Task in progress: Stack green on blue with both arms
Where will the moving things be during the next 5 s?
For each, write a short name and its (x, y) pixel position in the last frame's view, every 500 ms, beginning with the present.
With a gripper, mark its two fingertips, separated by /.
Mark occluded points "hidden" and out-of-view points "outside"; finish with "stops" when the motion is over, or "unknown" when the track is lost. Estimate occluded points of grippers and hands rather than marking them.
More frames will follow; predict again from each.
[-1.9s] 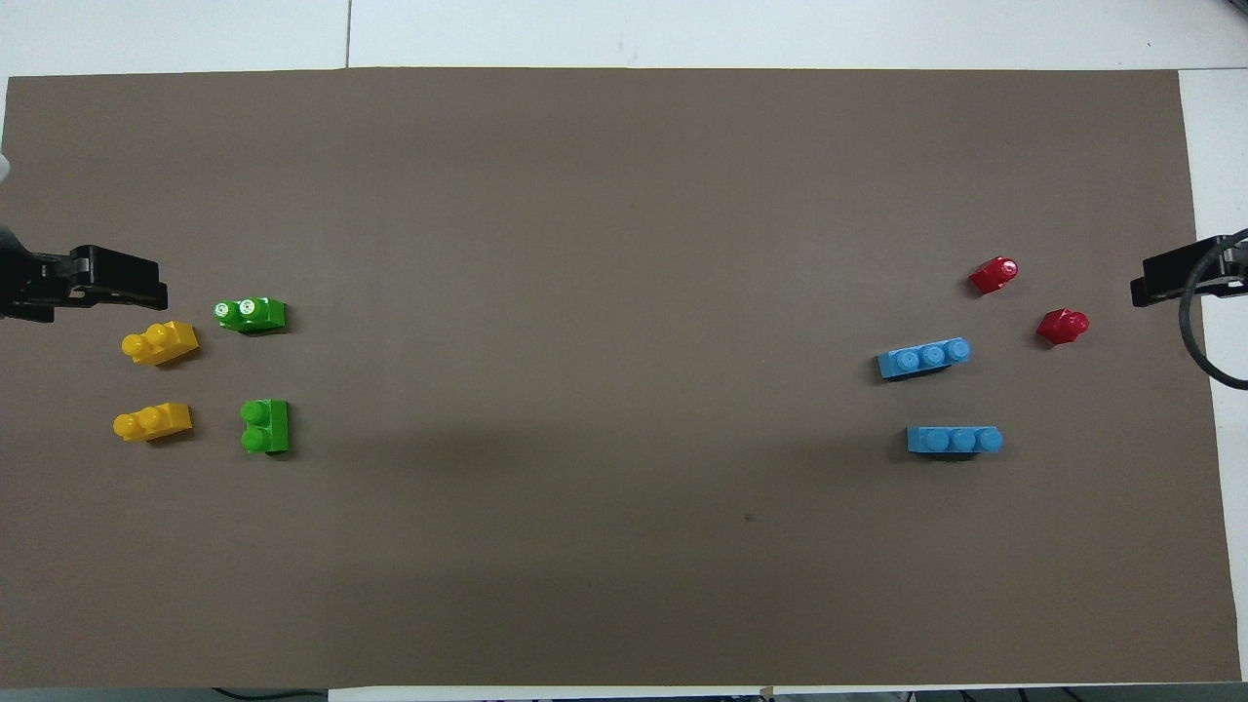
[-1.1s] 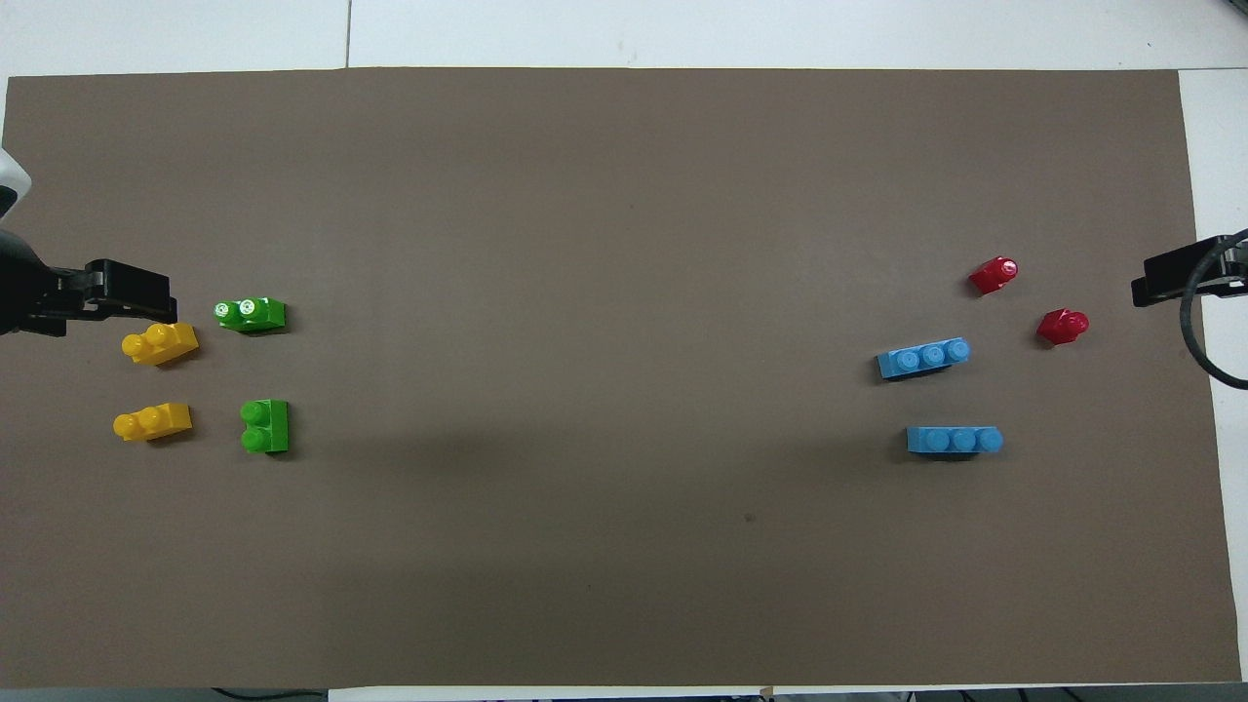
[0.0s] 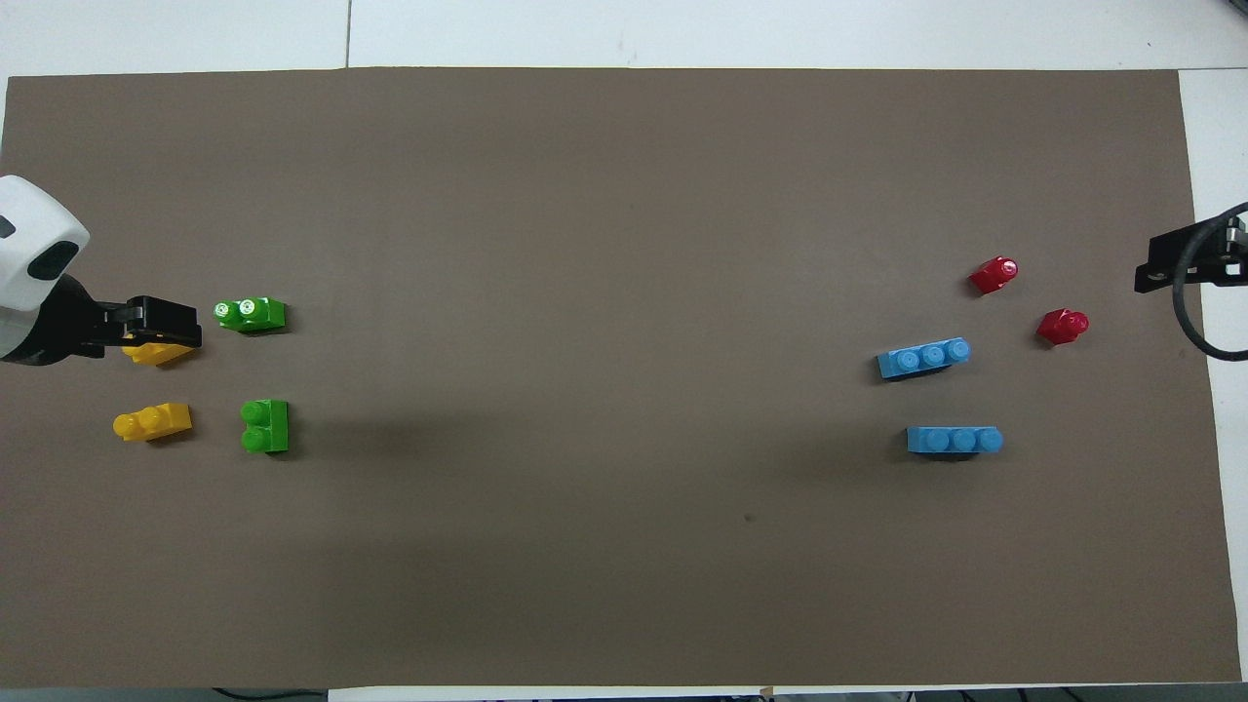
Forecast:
long blue brick: (922, 357) (922, 357) (922, 357) (922, 357) (922, 357) (922, 357) (922, 357) (922, 357) (921, 353) (915, 322) (823, 319)
robot's left gripper: (194, 340)/(104, 351) (223, 378)/(141, 389) (251, 402)/(175, 418) (264, 405)/(192, 423) (279, 406)/(209, 424) (296, 412)/(227, 427) (298, 418)/(233, 431) (297, 419)/(237, 432) stops
robot's right gripper: outside/(1142, 279) (1153, 368)/(1082, 293) (1092, 377)/(1057, 298) (1038, 382)/(1008, 309) (1015, 371)/(984, 302) (986, 373)/(956, 307) (967, 374)/(937, 312) (961, 370)/(934, 314) (944, 355)/(934, 332) (955, 322)/(944, 296) (824, 336)/(816, 306)

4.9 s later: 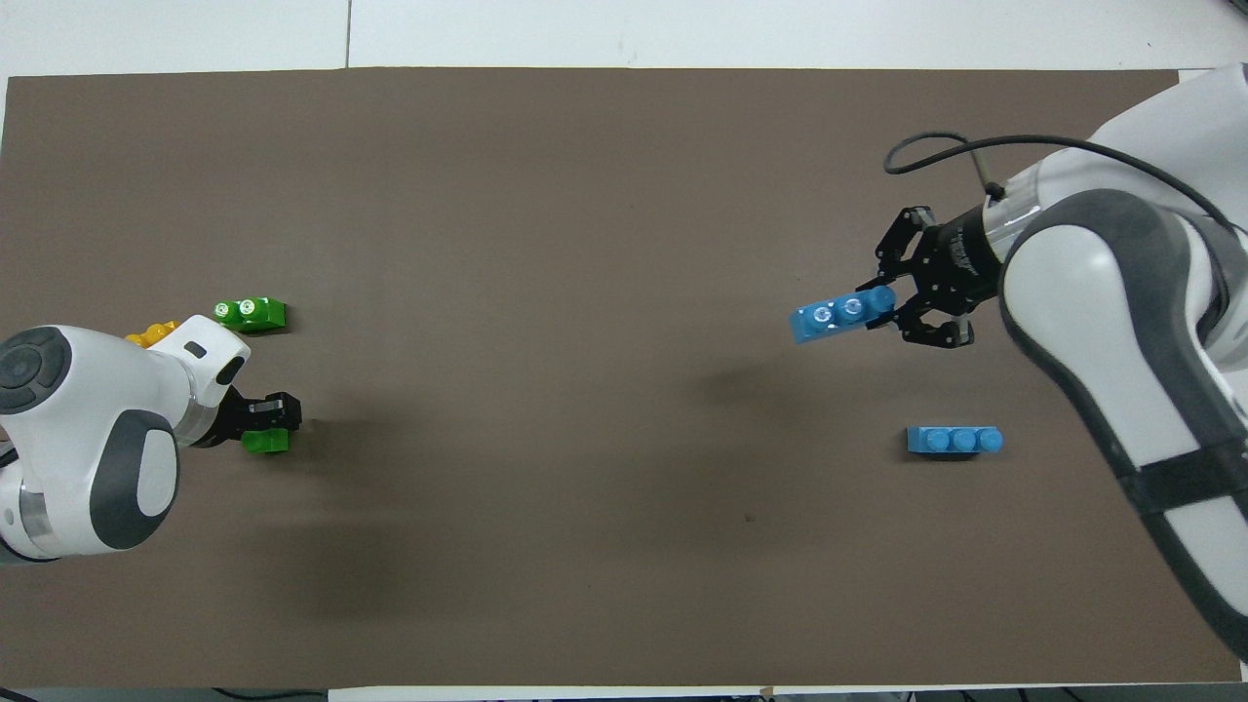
green brick: (265, 425) (248, 413) (228, 394) (240, 381) (305, 374) (380, 363) (450, 363) (513, 378) (564, 385) hidden hidden
long blue brick: (842, 314) (733, 344) (663, 372) (635, 394) (624, 404) stops
robot's left gripper: (290, 422)/(246, 432) (278, 423)/(252, 429) (231, 384)/(203, 393) (254, 367)/(227, 382) (310, 361)/(290, 384) (368, 346)/(359, 375) (451, 348)/(451, 378) (506, 367)/(510, 396) (560, 381)/(567, 408) (597, 386)/(604, 412) (597, 385)/(604, 411)
robot's right gripper: (850, 327)/(841, 298) (737, 354)/(733, 324) (698, 383)/(696, 356) (659, 408)/(659, 382) (653, 415)/(651, 390) (645, 419)/(644, 394) stops

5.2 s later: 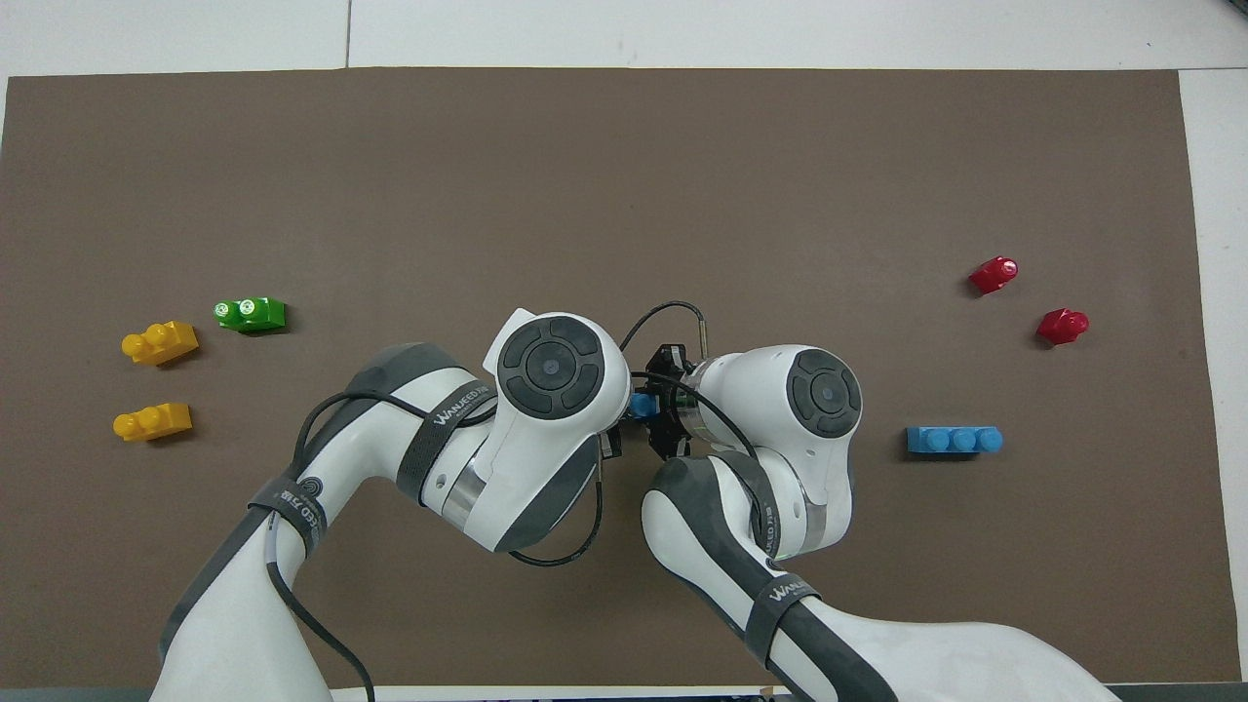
robot's left gripper: (597, 386)/(603, 411) (600, 383)/(606, 409) (600, 385)/(605, 412) (601, 393)/(604, 419) (602, 394)/(604, 420) (555, 349)/(565, 408) (432, 309)/(433, 394) (369, 322)/(341, 409) (265, 341)/(208, 422) (207, 353)/(123, 410) (233, 342)/(143, 387)
robot's right gripper: (642, 418)/(641, 393) (642, 418)/(641, 393) (642, 418)/(641, 393) (642, 418)/(641, 393) (641, 419)/(640, 394) (642, 419)/(641, 392) (679, 399)/(682, 340) (747, 363)/(749, 285) (871, 341)/(840, 258) (1052, 337)/(964, 293) (1161, 328)/(1055, 328)

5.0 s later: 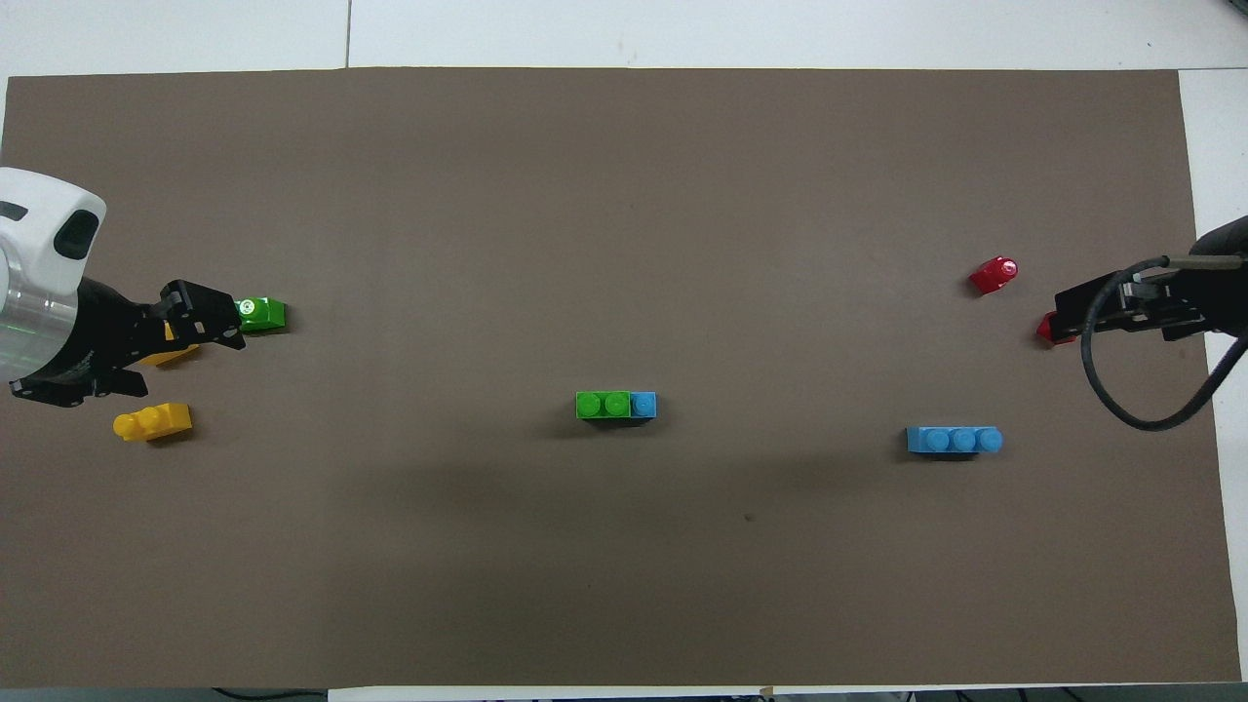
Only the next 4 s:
robot's left gripper: (232, 345)/(141, 389) (215, 331)/(119, 362) (211, 332)/(113, 353) (204, 337)/(105, 355) (196, 334)/(95, 352) (198, 334)/(97, 352) (187, 335)/(85, 352) (177, 333)/(72, 351) (160, 330)/(53, 348)
robot's right gripper: (1157, 328)/(1052, 328) (1182, 324)/(1074, 328) (1190, 324)/(1082, 327) (1195, 308)/(1086, 311) (1210, 306)/(1097, 309) stops

